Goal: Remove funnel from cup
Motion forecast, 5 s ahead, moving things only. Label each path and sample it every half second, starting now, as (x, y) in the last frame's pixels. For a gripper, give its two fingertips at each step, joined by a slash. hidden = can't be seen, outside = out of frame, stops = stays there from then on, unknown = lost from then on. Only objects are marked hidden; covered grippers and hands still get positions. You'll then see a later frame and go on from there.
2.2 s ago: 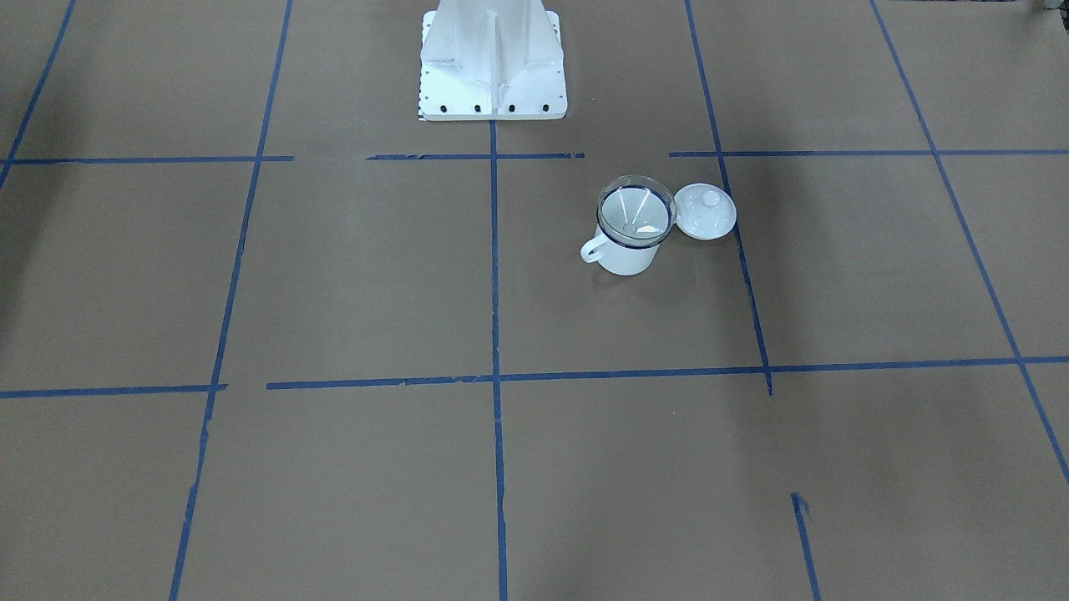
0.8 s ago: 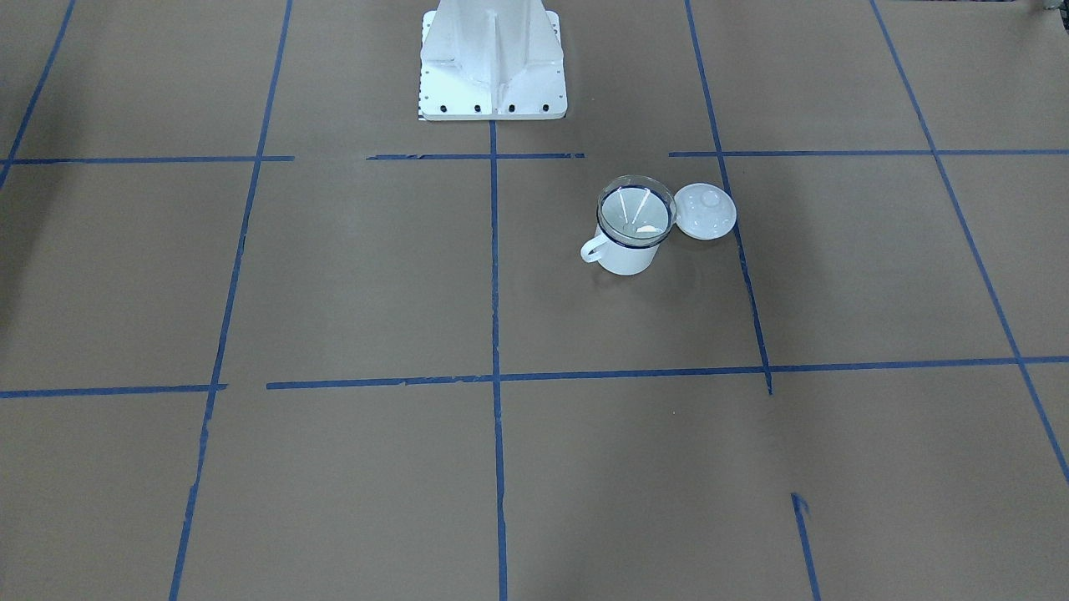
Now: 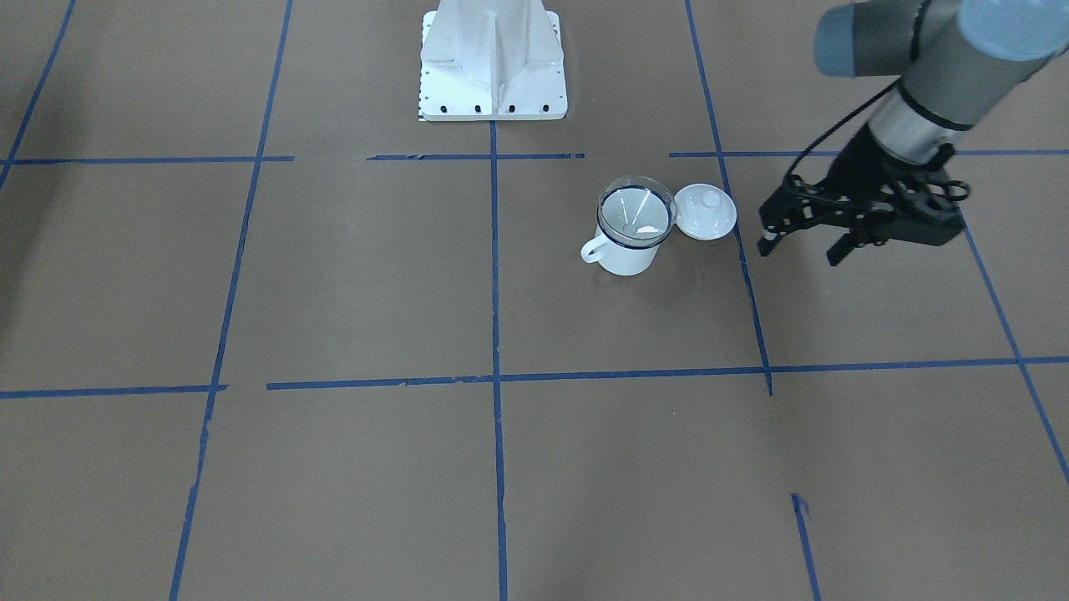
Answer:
clear plastic funnel: (636, 212) (636, 212) (636, 212) (636, 212) (638, 218) (661, 246) (686, 275) (707, 333) (722, 427) (725, 456) (725, 469)
robot's left gripper: (825, 263)/(760, 254) (686, 231)/(625, 233) (643, 218)/(589, 221) (618, 218)/(597, 219) (608, 218)/(605, 218) (623, 203)/(620, 203) (673, 213)/(670, 213) (689, 358)/(688, 359) (720, 451)/(720, 453) (726, 464)/(726, 467) (727, 448)/(718, 465)

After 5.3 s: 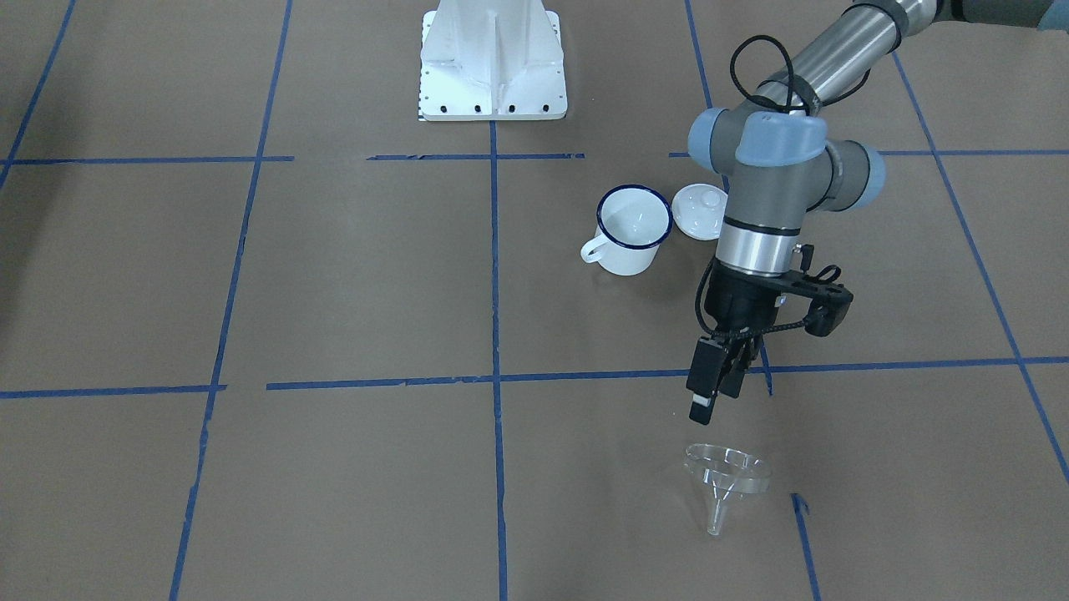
white round lid: (705, 210) (705, 210) (705, 210) (705, 210) (705, 210) (708, 210) (717, 208) (726, 206) (710, 206) (679, 207) (647, 209)
robot's left gripper: (735, 375)/(700, 394) (799, 250)/(746, 248) (778, 206)/(726, 202) (755, 201)/(706, 199) (740, 204)/(695, 202) (733, 207)/(698, 206) (724, 208)/(704, 207) (741, 204)/(720, 203) (733, 192)/(710, 192) (680, 200)/(657, 201) (664, 202)/(642, 203)

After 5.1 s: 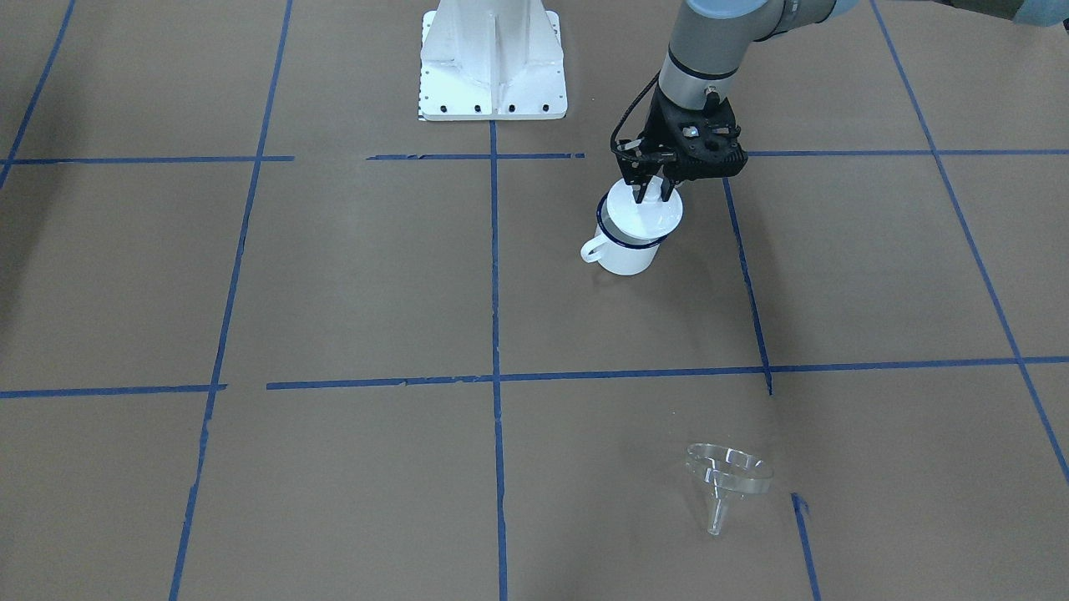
robot's left gripper: (663, 201)/(640, 203) (653, 196)/(631, 197) (653, 198)/(631, 200) (652, 201)/(631, 203) (652, 200)/(629, 201) (658, 205)/(635, 207) (657, 212)/(634, 214) (658, 213)/(633, 215) (678, 209)/(623, 214) (768, 237)/(703, 233) (1042, 248)/(964, 231)

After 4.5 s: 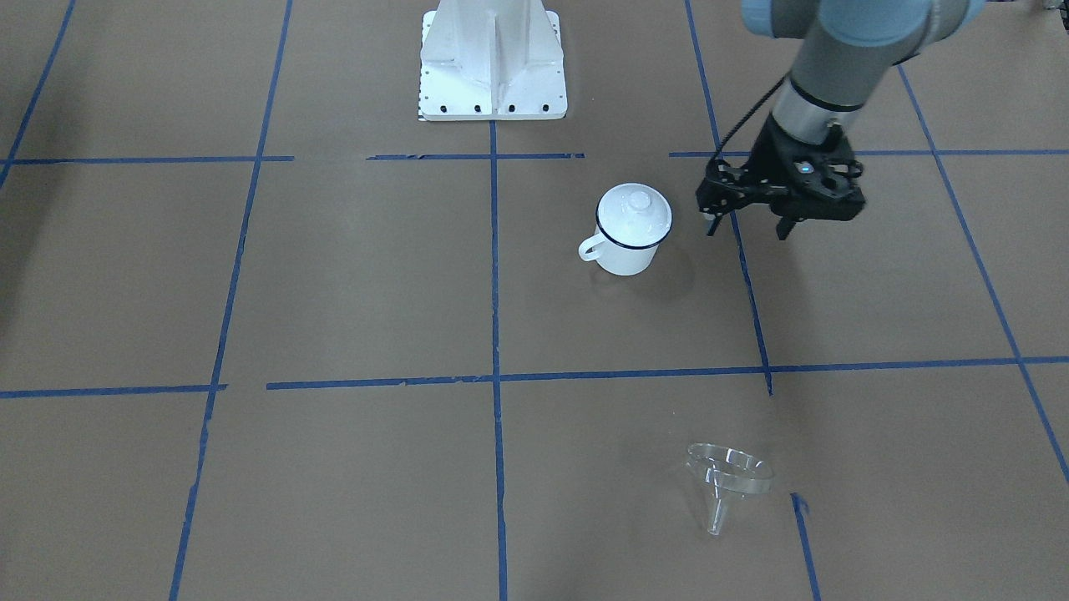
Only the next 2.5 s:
robot's left gripper: (774, 238)/(708, 234) (1048, 247)/(970, 231) outside/(1067, 194) outside stops

